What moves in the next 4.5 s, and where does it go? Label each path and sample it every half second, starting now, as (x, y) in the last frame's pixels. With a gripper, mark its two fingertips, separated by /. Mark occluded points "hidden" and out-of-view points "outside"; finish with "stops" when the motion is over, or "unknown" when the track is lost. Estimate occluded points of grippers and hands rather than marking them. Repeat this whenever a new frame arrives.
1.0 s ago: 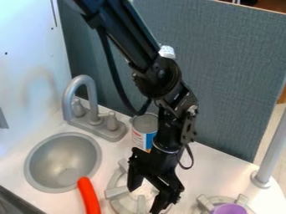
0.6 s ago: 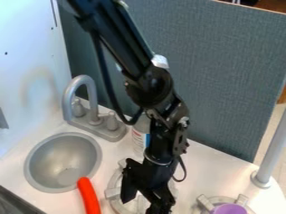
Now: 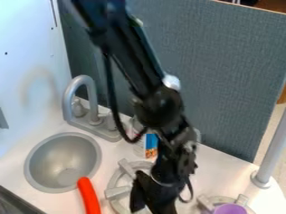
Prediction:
purple toy grapes: hidden hidden hidden hidden hidden (150, 197) (142, 176) (129, 173) (131, 181) (136, 189)
black robot gripper: (133, 212)/(156, 212) outside outside outside outside (138, 190)/(158, 206) (130, 171)/(150, 183) (118, 170)/(137, 183) (118, 177)/(140, 190) (120, 183)/(146, 197)

